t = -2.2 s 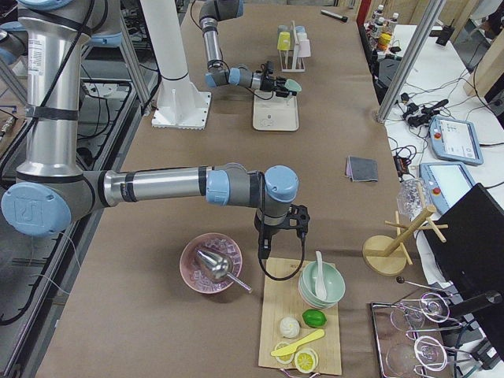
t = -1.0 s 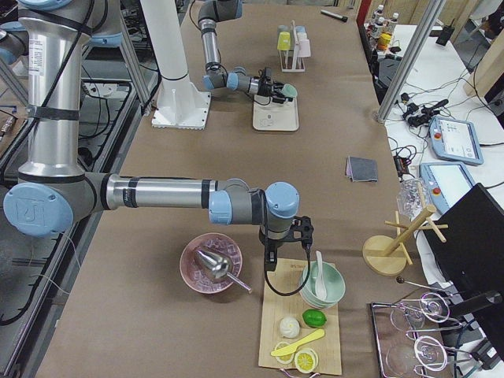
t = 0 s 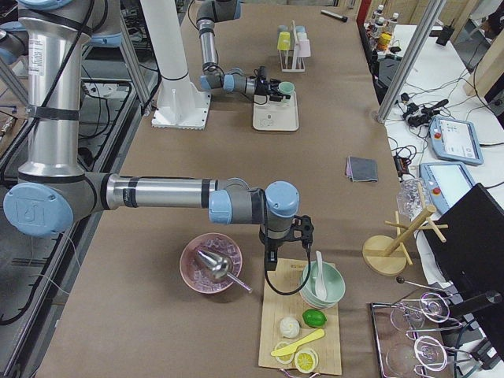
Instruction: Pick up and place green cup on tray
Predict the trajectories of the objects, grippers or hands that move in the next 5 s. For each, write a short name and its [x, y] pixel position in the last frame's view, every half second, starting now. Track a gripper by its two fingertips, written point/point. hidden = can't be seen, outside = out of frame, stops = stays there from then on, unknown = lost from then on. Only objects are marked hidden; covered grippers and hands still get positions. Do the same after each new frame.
robot's left gripper: [288, 89]/[289, 99] [286, 91]/[286, 101] [284, 93]/[285, 103] [284, 92]/[284, 103] [284, 90]/[284, 101] [284, 84]/[285, 94] [283, 75]/[283, 83] [280, 55]/[280, 63] [276, 35]/[275, 43] [274, 17]/[271, 25] [273, 8]/[269, 16]

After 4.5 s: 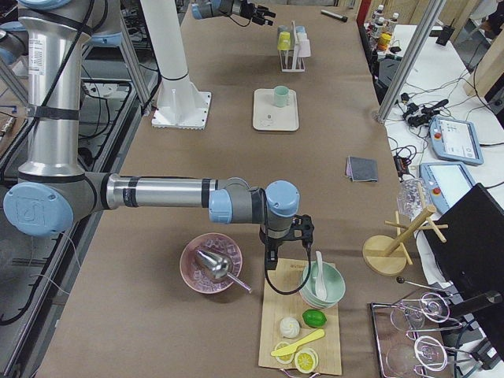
robot's left gripper: [274, 18]/[271, 26] [273, 9]/[270, 16] [274, 6]/[270, 13] [275, 4]/[272, 13] [274, 5]/[271, 14] [276, 9]/[275, 18] [281, 16]/[280, 24] [288, 22]/[287, 26] [294, 18]/[295, 22] [298, 12]/[302, 13] [296, 12]/[301, 14]

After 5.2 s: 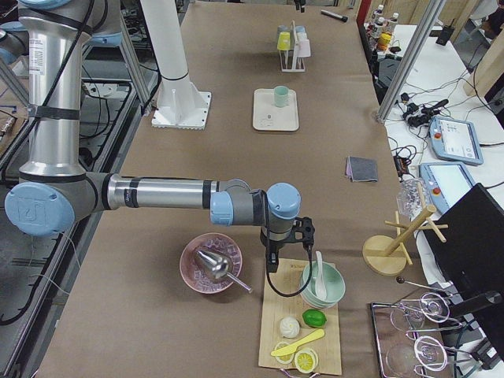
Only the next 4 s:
robot's left gripper: [296, 12]/[300, 15] [298, 8]/[300, 12] [304, 0]/[304, 6] outside outside outside stops

